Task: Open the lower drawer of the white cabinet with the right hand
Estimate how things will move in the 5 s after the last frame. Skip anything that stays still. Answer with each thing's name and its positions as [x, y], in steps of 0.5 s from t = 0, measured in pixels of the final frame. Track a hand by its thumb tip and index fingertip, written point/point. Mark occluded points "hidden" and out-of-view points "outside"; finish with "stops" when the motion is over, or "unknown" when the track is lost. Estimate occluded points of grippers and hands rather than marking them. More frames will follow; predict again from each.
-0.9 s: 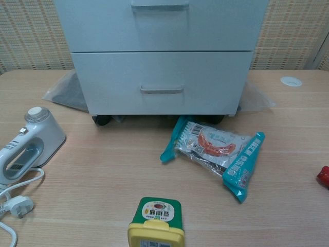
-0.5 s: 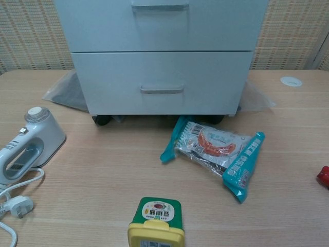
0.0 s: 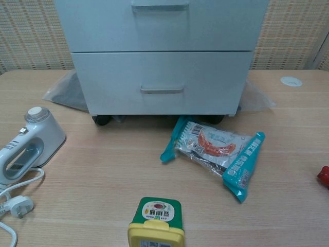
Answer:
white drawer with handle: [161, 15] [161, 15] [161, 15] [161, 15] [161, 15] [161, 16] [161, 21] [161, 25] [160, 28] [160, 32] [159, 37]
black robot hand with grey fingertips: outside outside [229, 20]/[203, 0] [217, 19]/[188, 0] [198, 18]/[173, 1] [194, 29]/[172, 6] [200, 34]/[174, 9] [202, 40]/[173, 15] [207, 45]/[174, 19] [213, 51]/[176, 22] [215, 60]/[175, 29]

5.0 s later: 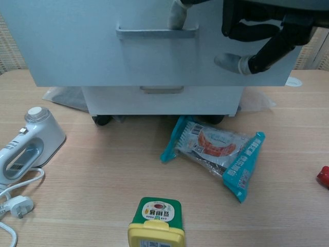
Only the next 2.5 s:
black robot hand with grey fingertips: [215, 60]/[175, 29] [220, 65]/[173, 33] [254, 39]/[195, 2] outside outside outside

